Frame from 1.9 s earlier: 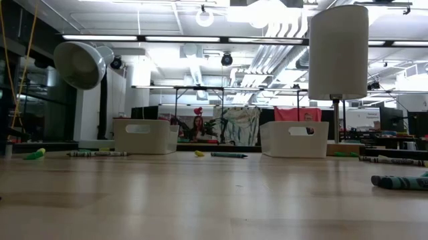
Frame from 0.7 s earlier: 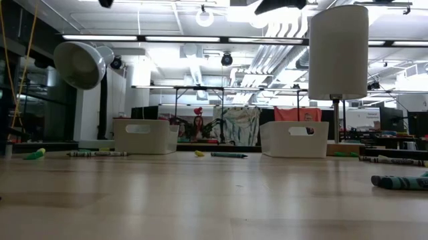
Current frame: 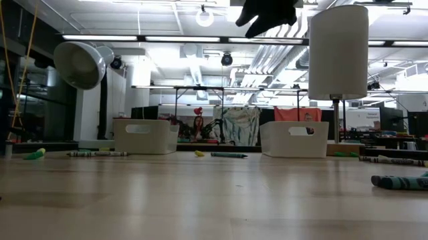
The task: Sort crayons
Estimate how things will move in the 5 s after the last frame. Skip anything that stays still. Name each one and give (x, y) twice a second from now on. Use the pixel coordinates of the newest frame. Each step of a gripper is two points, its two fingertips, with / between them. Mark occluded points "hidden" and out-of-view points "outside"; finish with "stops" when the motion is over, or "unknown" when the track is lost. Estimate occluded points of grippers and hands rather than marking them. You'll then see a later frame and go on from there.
robot's right gripper: (240, 26)/(248, 37) (238, 28)/(247, 39) (238, 28)/(247, 39) (240, 26)/(246, 38) (253, 21)/(257, 33) (265, 15)/(269, 34) outside/(250, 12) outside/(250, 11) outside/(247, 12) (245, 0)/(250, 22) (362, 109)/(376, 111)

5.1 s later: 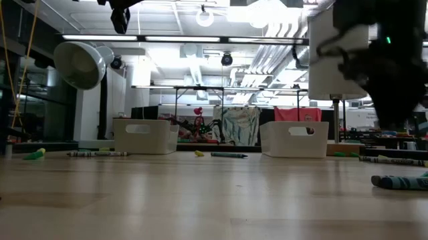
gray-wrapped crayon: (397, 161) (397, 161) (397, 161) (395, 161) (289, 71) (226, 14) (219, 1) (219, 0) (218, 0) (182, 7) (168, 6)
robot's right gripper: (382, 126)/(397, 126) (391, 156)/(404, 154) (396, 170)/(404, 167) (390, 166)/(391, 165) (241, 44)/(241, 44) (222, 7)/(222, 7) outside outside outside outside/(229, 12) outside/(239, 10)

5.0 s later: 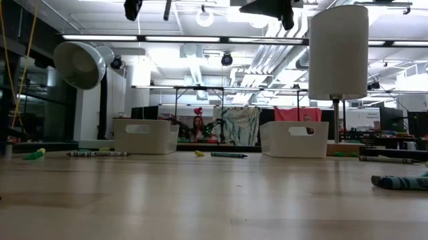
gray-wrapped crayon: (168, 6) (236, 51) (284, 93) (283, 118) hidden hidden hidden hidden hidden hidden hidden
gray-wrapped crayon: (389, 160) (389, 160) (389, 160) (389, 160) (389, 160) (389, 160) (389, 160) (389, 160) (389, 160) (391, 160) (371, 140)
robot's left gripper: outside (238, 42)/(238, 41) (287, 86)/(287, 86) (278, 112)/(280, 111) (274, 111)/(282, 104) (255, 29)/(260, 19) (210, 13)/outside outside outside outside outside
robot's right gripper: outside/(239, 10) outside outside outside outside/(270, 2) outside/(270, 7) (291, 55)/(299, 64) (351, 130)/(367, 135) (353, 155)/(365, 154) (364, 164)/(370, 162) (364, 153)/(364, 153)

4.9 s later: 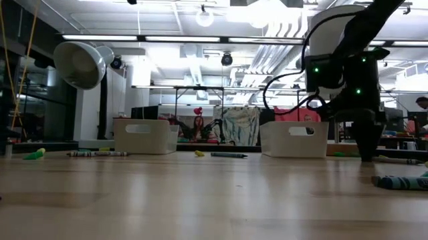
gray-wrapped crayon: (394, 161) (281, 59) (269, 37) (258, 15) (250, 1) (251, 1) (249, 0) (275, 61) (290, 97) hidden hidden
robot's right gripper: (370, 161)/(371, 161) (270, 53)/(270, 53) (250, 4)/(250, 4) outside outside outside outside (251, 11)/(251, 11) (284, 119)/(284, 119) (292, 145)/(292, 145) (287, 144)/(297, 147)

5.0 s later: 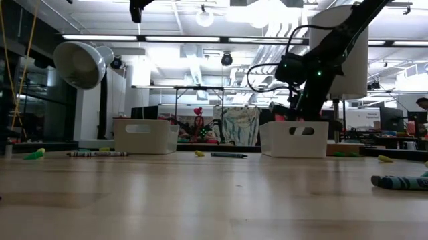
robot's left gripper: outside outside outside outside outside (79, 0)/outside outside outside outside outside outside
robot's right gripper: (287, 144)/(297, 147) (274, 86)/(284, 94) outside/(255, 11) outside/(254, 3) outside/(255, 6) (255, 10)/(257, 26) outside/(257, 20) outside/(258, 16) (261, 6)/(261, 26) (262, 7)/(262, 27) (263, 11)/(263, 31)

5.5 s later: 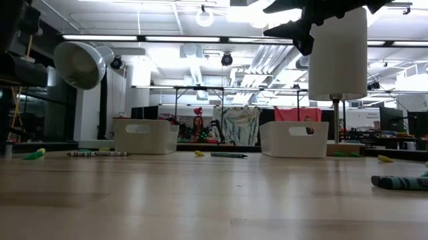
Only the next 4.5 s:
blue crayon with teal wrapper: hidden hidden (5, 187) (33, 183) (68, 177) (92, 174) (113, 172) (134, 170) (154, 168) (172, 166)
dark crayon: hidden hidden hidden hidden (195, 1) (199, 2) (201, 5) (201, 4) (202, 3) (213, 3)
robot's left gripper: outside outside outside outside (184, 7)/(184, 7) (199, 18)/(199, 18) (201, 20)/(201, 20) (202, 18)/(202, 18) (202, 18)/(202, 18) (220, 18)/(220, 18)
robot's right gripper: (264, 14)/(264, 33) (264, 15)/(265, 34) (264, 15)/(265, 34) (264, 13)/(265, 33) outside/(263, 9) outside outside/(253, 12) outside/(224, 17) outside/(224, 12) outside/(221, 10)

